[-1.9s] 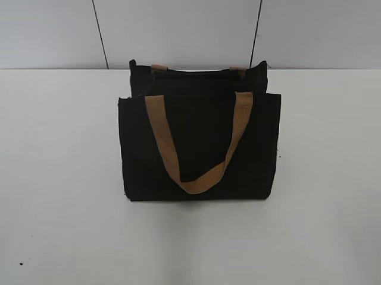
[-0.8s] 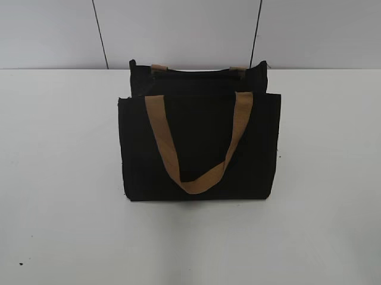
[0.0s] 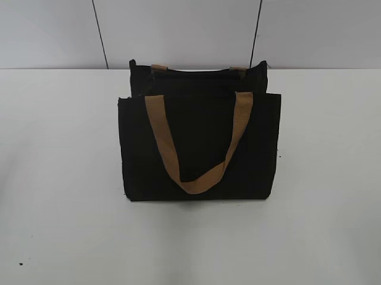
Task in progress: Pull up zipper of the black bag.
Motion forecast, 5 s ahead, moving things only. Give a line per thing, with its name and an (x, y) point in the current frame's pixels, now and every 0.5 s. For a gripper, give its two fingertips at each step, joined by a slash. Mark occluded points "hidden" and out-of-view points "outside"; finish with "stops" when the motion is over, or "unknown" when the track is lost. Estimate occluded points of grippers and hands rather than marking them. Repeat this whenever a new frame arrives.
robot's left gripper: outside (23, 98)/(43, 104) (101, 129)/(107, 141) (132, 135)/(136, 146) (150, 135)/(152, 137) (129, 122)/(129, 123) (106, 84)/(107, 85) (100, 62)/(101, 64) (100, 58)/(101, 59) stops
robot's right gripper: outside outside outside outside outside outside outside outside (372, 108)/outside (174, 58)/(207, 59) (114, 86)/(137, 87)

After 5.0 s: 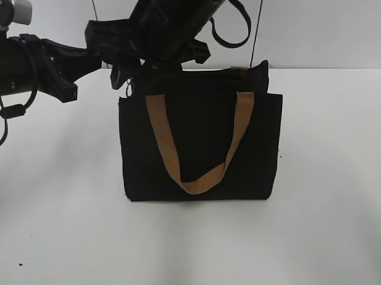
robot's left gripper: (100, 58)/(102, 59) (105, 53)/(106, 54) (106, 50)/(108, 52) (101, 58)/(103, 59) (90, 69)/(92, 70) (83, 73)/(85, 74) (83, 73)/(85, 74) (81, 75)/(82, 76) (77, 87)/(80, 88) (66, 113)/(87, 116) (84, 141)/(101, 135)
robot's right gripper: (114, 86)/(137, 87) (123, 89)/(144, 92) (131, 85)/(131, 85) (132, 85)/(132, 85) (150, 81)/(150, 81) (191, 94)/(191, 94) (238, 84)/(238, 84) (252, 75)/(253, 75) (253, 75)/(255, 74) (250, 62)/(280, 56) outside

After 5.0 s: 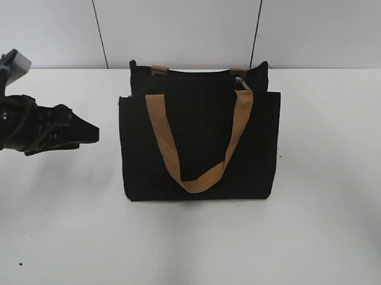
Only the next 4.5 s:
robot's left gripper: (84, 141)/(101, 135) (49, 109)/(69, 106) (28, 83)/(53, 88) (10, 152)/(42, 162) outside outside stops
robot's right gripper: outside (368, 17)/outside outside outside outside outside outside outside outside outside

